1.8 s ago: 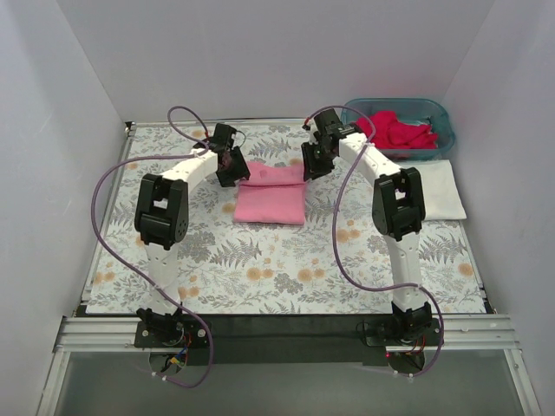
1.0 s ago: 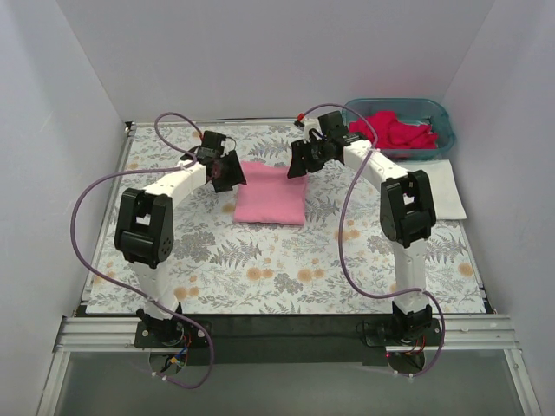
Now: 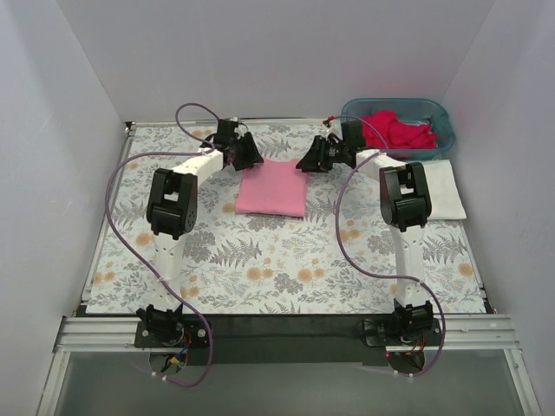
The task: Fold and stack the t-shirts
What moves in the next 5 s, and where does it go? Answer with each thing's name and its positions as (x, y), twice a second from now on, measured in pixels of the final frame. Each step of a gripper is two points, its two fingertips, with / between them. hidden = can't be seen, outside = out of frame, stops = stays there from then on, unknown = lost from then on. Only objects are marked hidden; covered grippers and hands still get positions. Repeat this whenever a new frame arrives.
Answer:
folded pink t-shirt: (273, 187) (273, 187) (273, 187) (268, 191) (256, 202) stops
robot's left gripper: (258, 166)/(263, 157) (250, 169)/(254, 160) (252, 201)/(252, 200) (247, 218)/(247, 218) (236, 197)/(238, 194) (224, 194)/(225, 192) (228, 187)/(230, 183) (226, 183)/(231, 174) (245, 208)/(255, 201) (275, 237)/(292, 238) (279, 241)/(294, 243)
robot's right gripper: (298, 165)/(302, 167) (282, 170)/(285, 171) (271, 207)/(272, 208) (284, 216)/(286, 216) (278, 183)/(280, 184) (285, 215)/(287, 216) (277, 231)/(279, 232) (266, 157)/(268, 157) (270, 176)/(274, 177) (315, 172)/(332, 176) (348, 216)/(371, 225)

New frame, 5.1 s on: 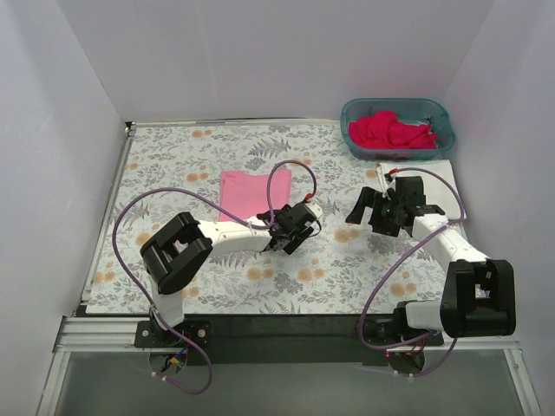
folded pink t-shirt: (254, 202) (254, 202) (254, 202) (256, 202) (259, 204) (268, 209) (286, 212) (336, 202) (385, 191) (405, 187) (414, 187)
robot's left gripper: (279, 240)/(293, 243) (286, 234)/(292, 236) (288, 233)/(288, 233) (286, 231)/(286, 231) (292, 223)/(292, 223) (300, 224)/(304, 223) (280, 205)/(306, 192) (218, 218)/(233, 194) (209, 233)/(222, 210) (209, 229)/(222, 206) (209, 229)/(222, 206)
robot's right gripper: (349, 219)/(372, 228) (348, 222)/(371, 231) (334, 215)/(351, 227) (298, 209)/(310, 222) (284, 203)/(295, 217) (282, 208)/(286, 213) (299, 209)/(300, 209) (357, 197)/(358, 197) (407, 181)/(407, 181) (421, 173)/(421, 173) (442, 177)/(443, 177)

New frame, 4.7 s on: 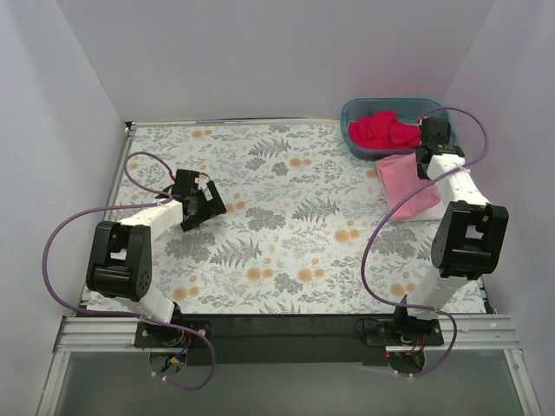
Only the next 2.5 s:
folded pink t-shirt: (411, 186) (417, 187) (422, 188) stops
robot's left gripper: (209, 229)/(222, 206) (209, 228)/(222, 206) (209, 228)/(222, 206) (205, 224)/(219, 199) (165, 173)/(176, 141) (157, 197)/(166, 167)
robot's right gripper: (435, 176)/(436, 176) (440, 184)/(441, 184) (444, 180)/(465, 179) (461, 146)/(496, 154) (430, 134)/(471, 144) (437, 179)/(479, 191)

